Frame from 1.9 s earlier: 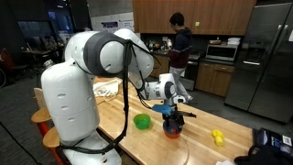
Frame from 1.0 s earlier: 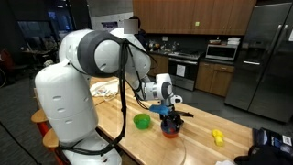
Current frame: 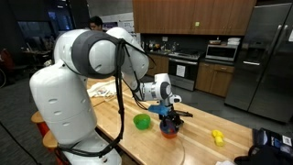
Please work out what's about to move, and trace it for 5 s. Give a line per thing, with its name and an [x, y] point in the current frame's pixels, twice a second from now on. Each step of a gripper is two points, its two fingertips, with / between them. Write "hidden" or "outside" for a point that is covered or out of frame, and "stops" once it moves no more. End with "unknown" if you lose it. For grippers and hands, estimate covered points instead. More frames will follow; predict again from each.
blue bowl: [169, 128] [169, 128] [168, 128] [168, 127] [167, 127] [165, 127] [163, 127] stops
orange bowl: [169, 131] [169, 131] [168, 131] [168, 131] [168, 130] [165, 130] [163, 131] stops
red toy strawberry: [170, 131] [171, 130] [171, 130] [170, 130] hidden hidden hidden [165, 129] [165, 130] stops
gripper: [177, 130]/[166, 127] [176, 130]/[168, 127] [177, 130]/[166, 126] [177, 132]/[166, 129] [176, 132]/[164, 129] [172, 135]/[161, 131] [170, 134]/[160, 130] [170, 132]/[160, 128] [168, 133]/[157, 129] [167, 132]/[156, 129] [168, 129]/[157, 125]

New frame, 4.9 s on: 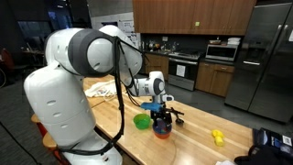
gripper: [167, 130]/[157, 126] [168, 128]/[157, 125] [168, 129]/[157, 126] [169, 128]/[159, 125] [169, 128]/[158, 125] [167, 129]/[157, 126] [164, 133]/[153, 130] [163, 134]/[152, 131] [164, 130]/[153, 127] [165, 128]/[154, 125] [166, 127]/[155, 124]

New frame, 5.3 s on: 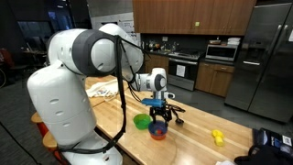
gripper: [166, 127]/[155, 124] [167, 127]/[156, 124] [166, 129]/[155, 126] [164, 133]/[153, 129] [164, 133]/[152, 129] [163, 133]/[152, 130] [163, 133]/[152, 130] [160, 134]/[154, 132] [158, 134]/[156, 133] [162, 133]/[154, 130] [165, 132]/[154, 128]

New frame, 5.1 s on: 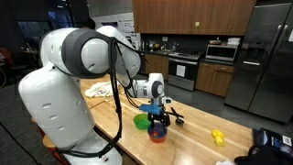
blue bowl: [157, 131] [158, 132] [159, 132] [159, 132] [161, 133] [163, 132] [165, 131] stops
orange bowl: [157, 135] [158, 135] [159, 136] [159, 136] [161, 136] [163, 136] [165, 135] stops
red toy strawberry: [155, 133] [155, 134] [156, 134] [157, 134] [157, 135] [160, 134] [162, 133] stops
gripper: [165, 132]/[154, 128] [166, 133]/[155, 129] [167, 134]/[155, 129] [167, 135]/[156, 131] [168, 136]/[157, 131] [178, 135]/[167, 129] [184, 136]/[172, 131] [178, 136]/[166, 131] [176, 133]/[166, 127] [185, 135]/[175, 128] [179, 141]/[168, 135]

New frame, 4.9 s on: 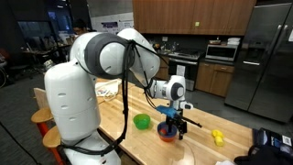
blue bowl: [167, 130] [165, 130] [164, 130] [164, 129] [163, 129] [161, 129] stops
orange bowl: [167, 134] [165, 133] [164, 133] [164, 133] [163, 133] [161, 132] stops
gripper: [180, 139]/[170, 133] [176, 140]/[166, 135] [175, 136]/[165, 131] [174, 128]/[165, 124] [169, 132]/[159, 127] [166, 137]/[156, 132] [165, 135]/[155, 131] [165, 128]/[156, 123] stops

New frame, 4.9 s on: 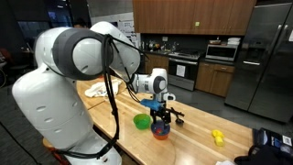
blue bowl: [161, 128] [161, 128] [161, 128] [160, 129] [159, 128] [159, 126] [158, 123] [160, 121] [158, 121] [157, 120] [155, 120]
orange bowl: [161, 132] [161, 132] [161, 132] [160, 132] [159, 132] [159, 129] [159, 127] [161, 125] [159, 124] [158, 124] [157, 123]
red toy strawberry: [158, 131] [158, 131] [158, 131] [159, 131] [160, 131] [158, 127] [155, 124] [159, 119] [156, 120] [154, 119] [152, 119]
gripper: [165, 129]/[155, 124] [165, 130]/[155, 125] [166, 132]/[156, 126] [168, 133]/[158, 127] [168, 133]/[158, 128] [165, 133]/[161, 130] [166, 127]/[165, 127] [167, 125]/[166, 124] [166, 123]/[165, 123] [165, 122]/[164, 122] [162, 122]/[162, 121]

